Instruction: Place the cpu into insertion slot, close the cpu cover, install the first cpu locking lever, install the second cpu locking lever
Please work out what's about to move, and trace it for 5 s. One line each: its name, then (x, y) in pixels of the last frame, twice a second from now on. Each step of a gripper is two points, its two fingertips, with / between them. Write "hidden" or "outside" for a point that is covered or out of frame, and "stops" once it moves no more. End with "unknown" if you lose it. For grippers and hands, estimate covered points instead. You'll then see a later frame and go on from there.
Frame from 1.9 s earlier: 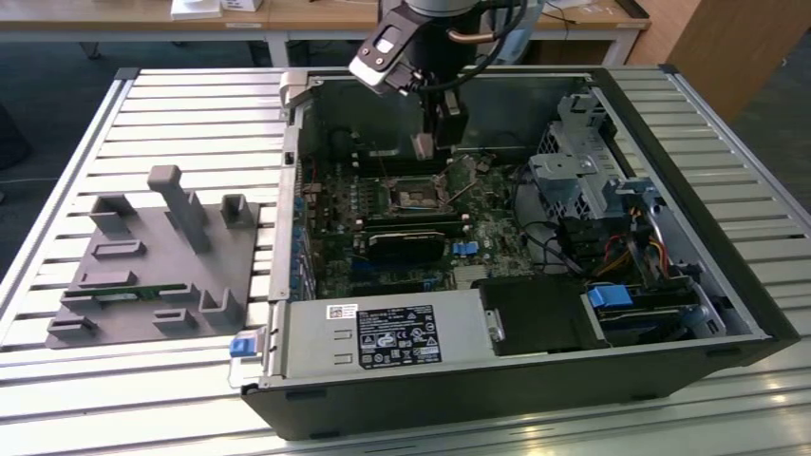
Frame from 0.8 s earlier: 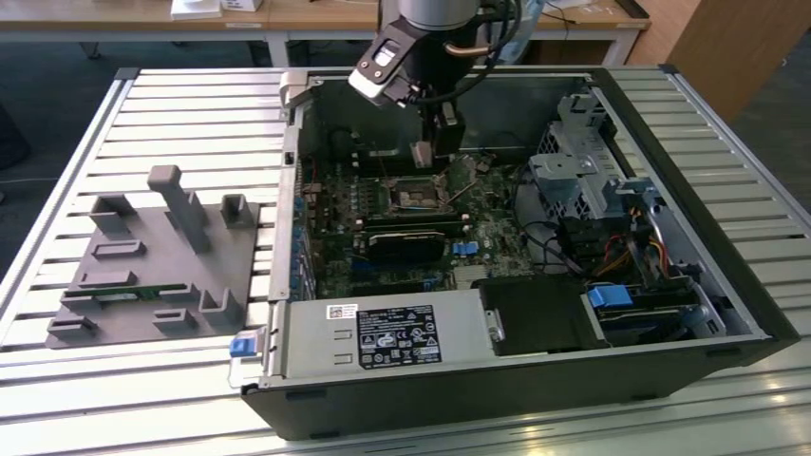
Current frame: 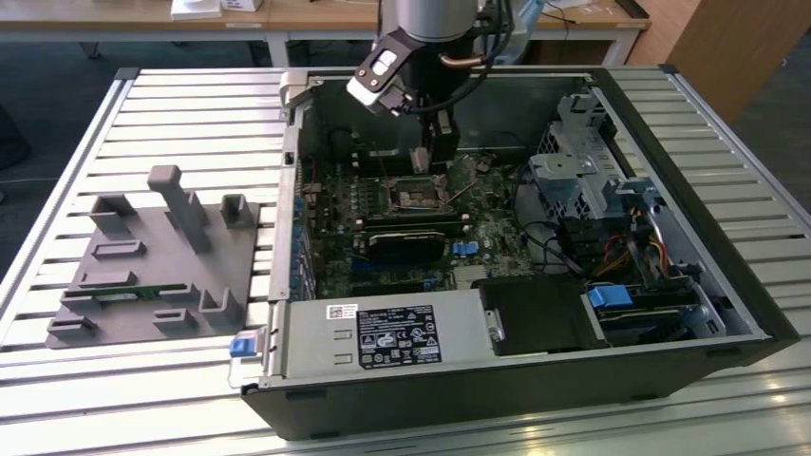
silver square CPU: (421, 160) (419, 163) (418, 166) (418, 171) (417, 176) (416, 177) (416, 180) (414, 182) (413, 184) stops
gripper: (435, 180)/(430, 157) (433, 183)/(428, 160) (432, 187)/(427, 164) (431, 191)/(426, 168) (430, 195)/(425, 172) (430, 196)/(424, 174) (428, 198)/(423, 176) (427, 201)/(422, 179) stops

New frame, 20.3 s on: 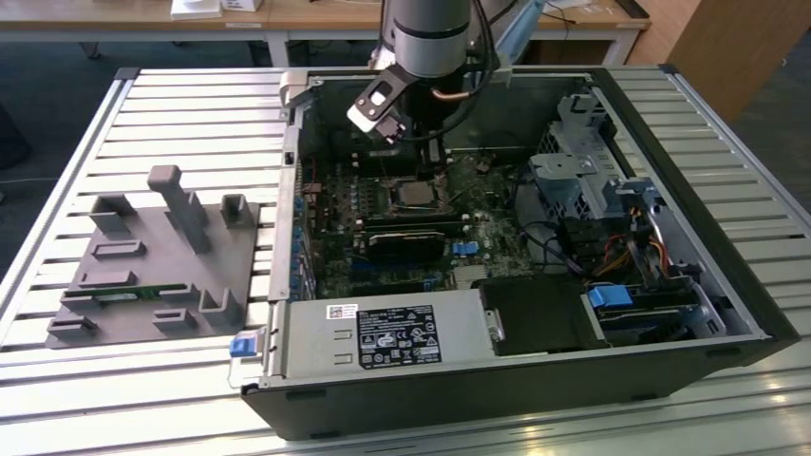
gripper: (424, 185)/(424, 185) (426, 175)/(426, 174) (429, 171)/(428, 171) (434, 169)/(434, 168) (435, 167)/(435, 166) (439, 166)/(439, 166) (446, 166)/(446, 166) (447, 169)/(447, 169) (451, 170)/(451, 170) (455, 170)/(455, 170) (458, 171)/(458, 170)

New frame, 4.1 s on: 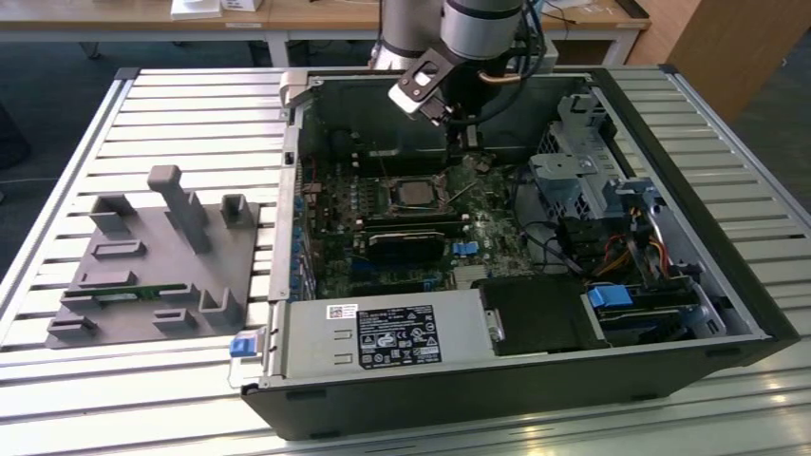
gripper: (452, 170)/(452, 170) (455, 171)/(455, 170) (459, 171)/(459, 170) (464, 170)/(464, 170) (470, 170)/(470, 170) (474, 170)/(474, 169) (480, 169)/(479, 169) (483, 170)/(483, 169) stops

